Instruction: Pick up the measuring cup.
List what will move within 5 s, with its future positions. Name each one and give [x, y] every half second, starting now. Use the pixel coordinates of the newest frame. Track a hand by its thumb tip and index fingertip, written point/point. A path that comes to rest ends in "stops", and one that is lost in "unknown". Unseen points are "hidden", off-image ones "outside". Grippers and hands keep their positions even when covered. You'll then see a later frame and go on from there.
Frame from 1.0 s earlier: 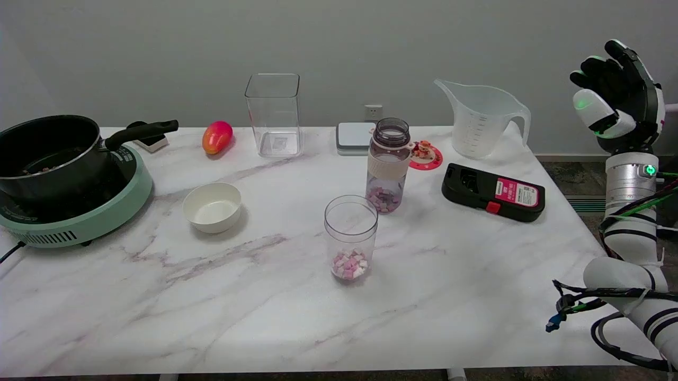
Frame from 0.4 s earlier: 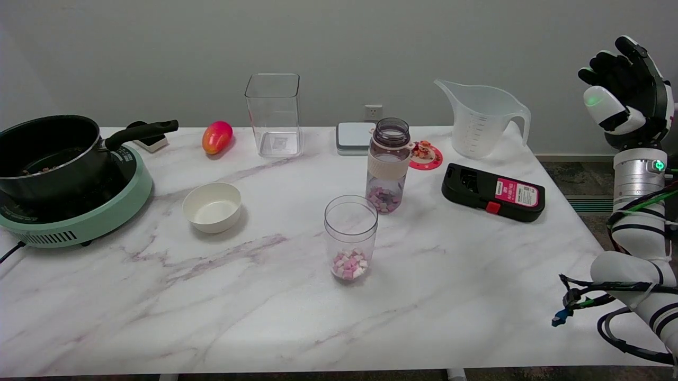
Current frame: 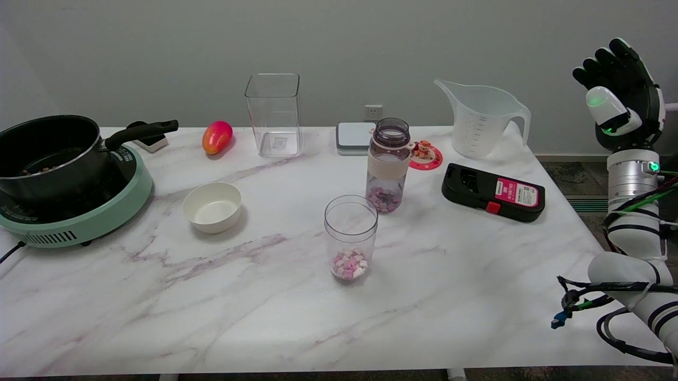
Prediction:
black and white robot hand: [590, 92]/[611, 41] [584, 81]/[591, 38] [554, 80]/[552, 35] [496, 94]/[495, 47] [458, 106]/[460, 48] [448, 108]/[450, 31] [428, 135]/[431, 56] [417, 174]/[421, 109] [414, 206]/[421, 132] [411, 239]/[421, 154] [404, 262]/[417, 169]

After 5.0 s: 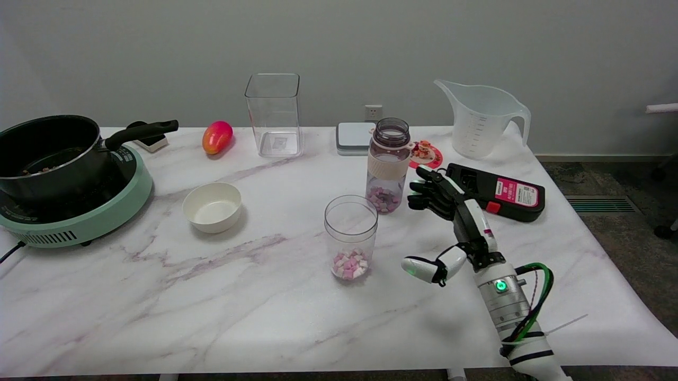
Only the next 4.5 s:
black and white robot hand: [404, 262]/[417, 169] [388, 267]/[403, 175] [382, 280]/[398, 186] [372, 275]/[388, 182] [357, 268]/[371, 179] [344, 269]/[358, 183] [336, 266]/[351, 185] [331, 260]/[347, 190] [333, 267]/[346, 208] [339, 268]/[344, 216]

